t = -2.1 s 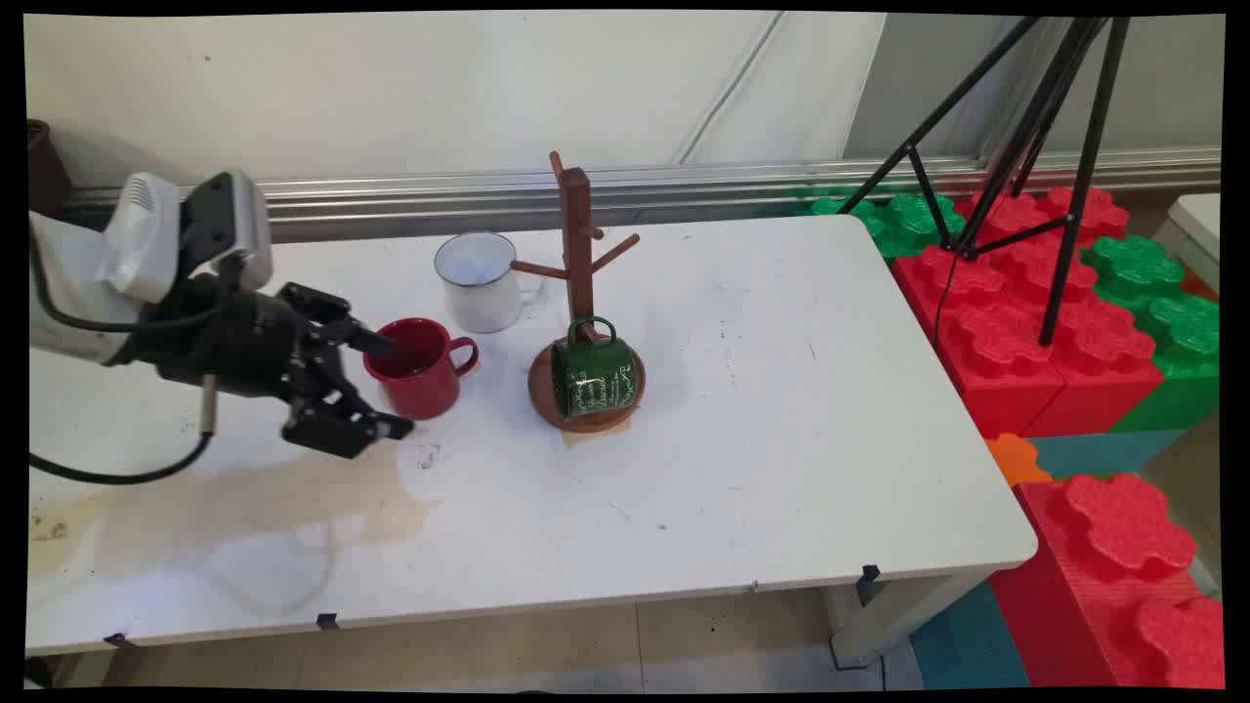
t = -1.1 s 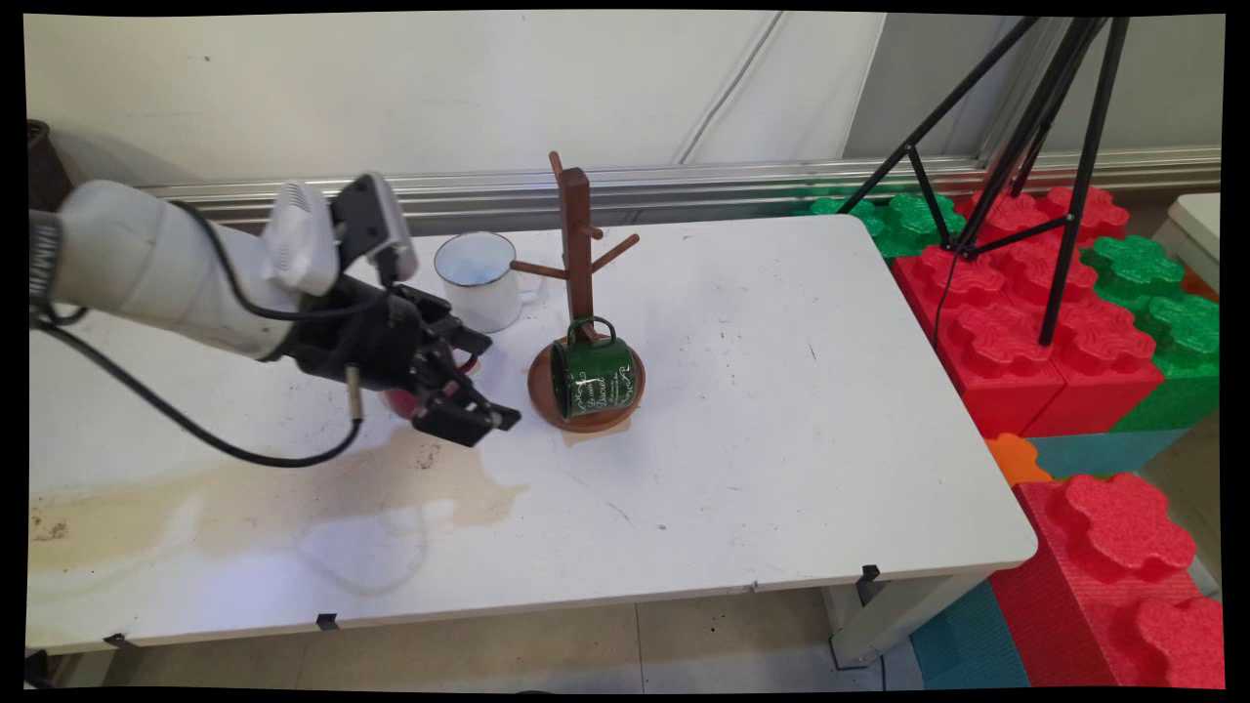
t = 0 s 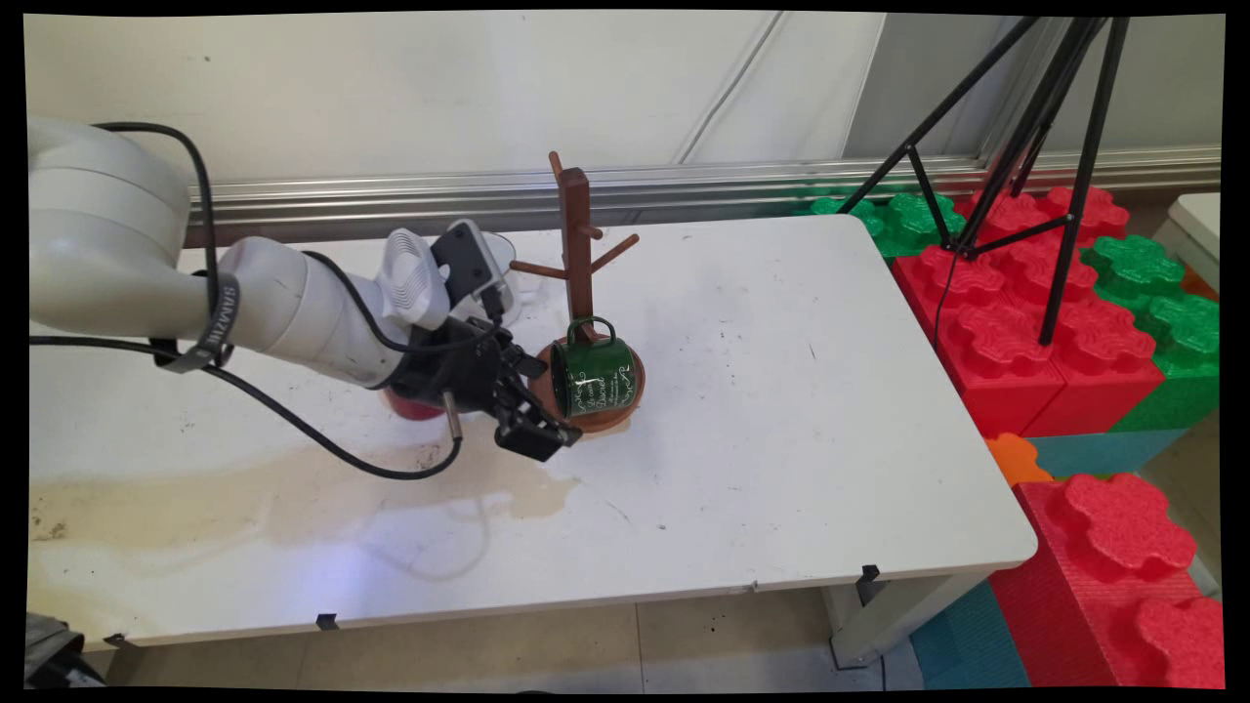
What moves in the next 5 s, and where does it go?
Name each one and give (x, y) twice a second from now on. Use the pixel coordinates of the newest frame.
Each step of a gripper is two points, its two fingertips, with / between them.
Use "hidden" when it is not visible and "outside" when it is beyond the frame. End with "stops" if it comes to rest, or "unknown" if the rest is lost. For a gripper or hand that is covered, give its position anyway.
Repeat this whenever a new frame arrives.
gripper: (543, 367)/(578, 435) (545, 367)/(578, 434) (553, 365)/(586, 430) (564, 362)/(596, 426) (571, 363)/(603, 427) (578, 365)/(609, 428) (588, 360)/(618, 416) (603, 385)/(613, 401) (601, 392)/(607, 400) stops

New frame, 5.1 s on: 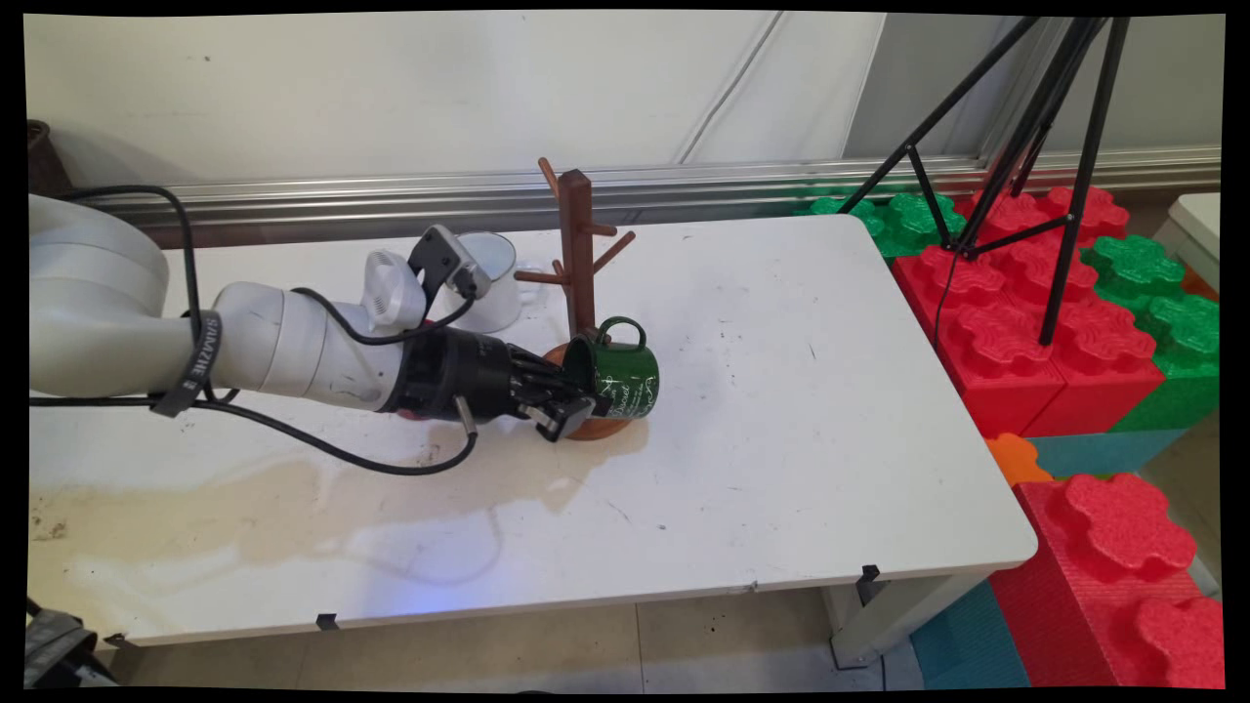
green mug: (615, 375) (623, 395) (605, 403) (586, 409) (553, 414) (481, 415) (410, 416) (353, 417) (309, 417) (291, 412) (294, 411)
gripper: (602, 400)/(607, 408) (605, 411)/(607, 419) (587, 418)/(588, 427) (567, 425)/(568, 434) (534, 430)/(534, 440) (464, 433)/(464, 443) (393, 436)/(393, 446) (338, 437)/(338, 447) (296, 436)/(296, 446) (280, 429)/(280, 439) (285, 426)/(287, 436)

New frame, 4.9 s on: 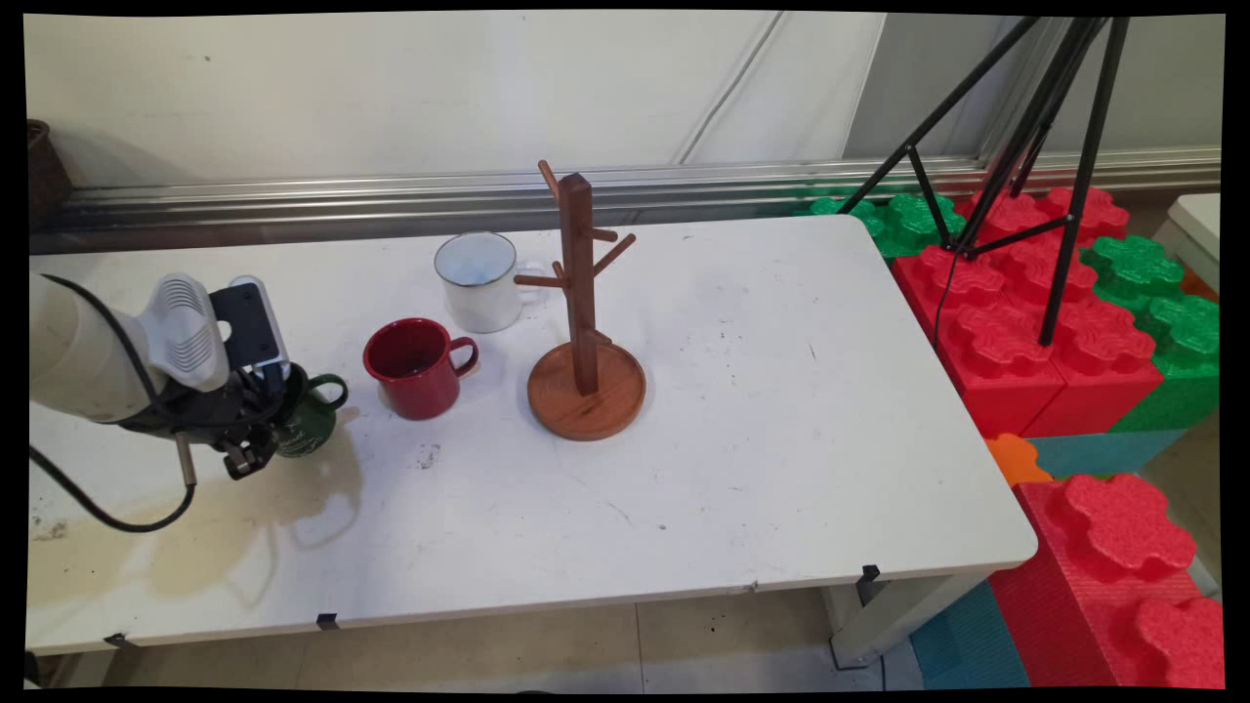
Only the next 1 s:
gripper: (283, 426)/(285, 435) (295, 426)/(298, 438) (291, 404)/(309, 449)

